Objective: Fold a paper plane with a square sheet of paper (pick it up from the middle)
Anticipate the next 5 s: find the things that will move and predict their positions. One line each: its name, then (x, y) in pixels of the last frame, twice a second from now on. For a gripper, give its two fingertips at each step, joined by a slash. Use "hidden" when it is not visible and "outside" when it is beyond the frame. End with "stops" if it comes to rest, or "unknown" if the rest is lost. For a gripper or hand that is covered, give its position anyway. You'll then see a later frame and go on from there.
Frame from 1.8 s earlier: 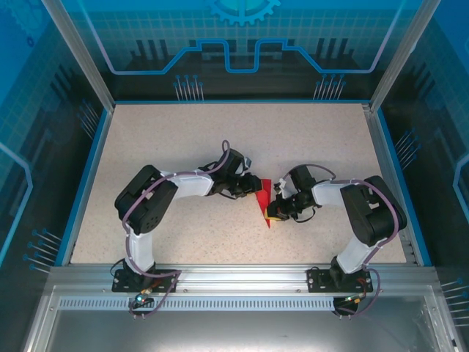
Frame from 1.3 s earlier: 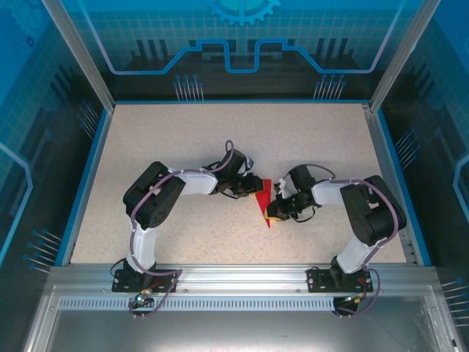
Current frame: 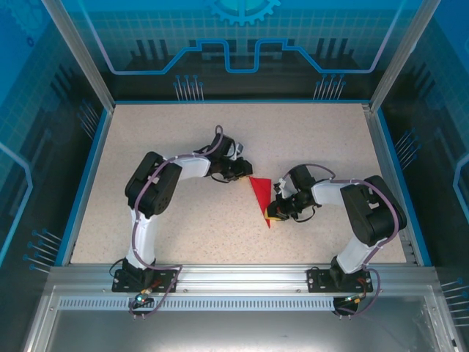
left gripper: (251, 175)/(250, 173) (255, 183)/(254, 180) (259, 190)/(259, 188) (263, 197)/(263, 195) (264, 197)/(264, 195) (263, 197)/(263, 194) (263, 197)/(263, 194) (261, 184)/(261, 182) (264, 207)/(264, 205) (262, 201)/(262, 199) (256, 191)/(256, 188)

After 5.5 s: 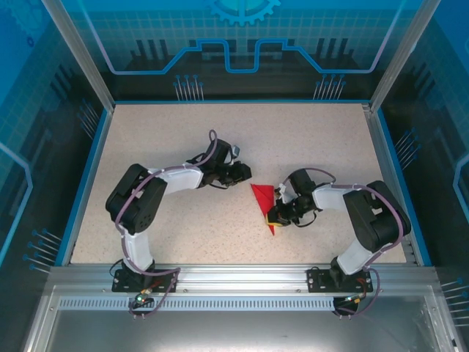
left gripper: (250, 178)/(249, 176) (266, 198)/(266, 196) (268, 202)/(268, 199) (268, 202)/(268, 199) (269, 202)/(269, 199) (269, 202)/(269, 199) (272, 196)/(271, 193) (273, 196)/(272, 193) (268, 202)/(267, 198) (261, 204)/(261, 201) (259, 204)/(259, 201)
right gripper: (267, 223)/(267, 220) (266, 221)/(267, 219) (267, 220)/(267, 217) (268, 225)/(269, 222) (270, 229)/(270, 226) (274, 228)/(275, 225) (288, 217)/(288, 214) (291, 213)/(292, 210) (285, 213)/(286, 210) (277, 212)/(277, 209) (267, 210)/(268, 207)

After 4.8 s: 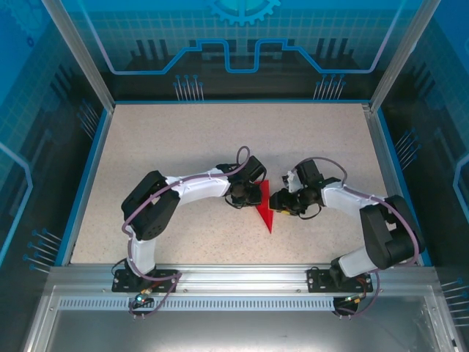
red paper plane: (262, 200) (261, 200) (261, 200) (261, 199) (255, 191) (253, 187) stops
left gripper: (259, 204)/(259, 201) (258, 204)/(258, 201) (258, 205)/(258, 202) (255, 204)/(255, 201) (234, 200)/(233, 198) (216, 199)/(216, 196) (213, 199)/(212, 197) (214, 199)/(214, 197) (215, 199)/(215, 197) (215, 199)/(214, 196) (207, 192)/(206, 189)
right gripper: (270, 210)/(270, 207) (264, 210)/(265, 207) (261, 211)/(262, 208) (261, 212)/(262, 209) (254, 201)/(256, 199) (248, 196)/(251, 194) (247, 197)/(252, 195) (246, 196)/(252, 195) (245, 195)/(253, 194) (251, 179)/(257, 179) (290, 170)/(292, 169)

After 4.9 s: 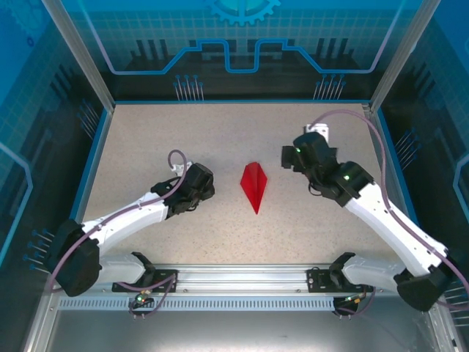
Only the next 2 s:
left gripper: (213, 195)/(212, 192) (184, 180)/(183, 177) (180, 174)/(178, 172) (177, 168)/(175, 168) (180, 164)/(177, 164)
right gripper: (284, 166)/(286, 165) (315, 184)/(317, 183) (306, 176)/(308, 175) (299, 168)/(302, 168) (301, 165)/(305, 165)

